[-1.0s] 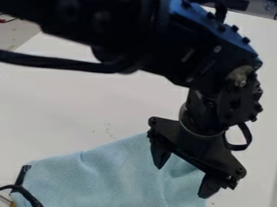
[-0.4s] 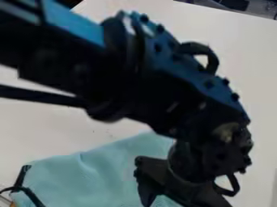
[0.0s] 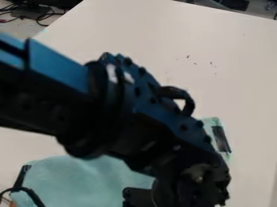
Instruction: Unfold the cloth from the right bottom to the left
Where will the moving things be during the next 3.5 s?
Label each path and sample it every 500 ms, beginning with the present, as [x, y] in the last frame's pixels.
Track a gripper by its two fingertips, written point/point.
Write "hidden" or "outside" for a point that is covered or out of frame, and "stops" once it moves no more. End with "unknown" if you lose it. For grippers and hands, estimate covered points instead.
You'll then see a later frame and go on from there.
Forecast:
light blue cloth with black tape: [126, 181] [126, 181] [126, 181] [134, 179] [139, 164] [142, 137] [138, 132] [133, 132]
black robot gripper: [134, 205]/[175, 205] [140, 205]/[175, 205] [153, 205]/[159, 205] [176, 205]/[182, 205] [170, 126]/[176, 128] [131, 80]/[137, 82] [116, 72]/[122, 73] [109, 72]/[114, 74]

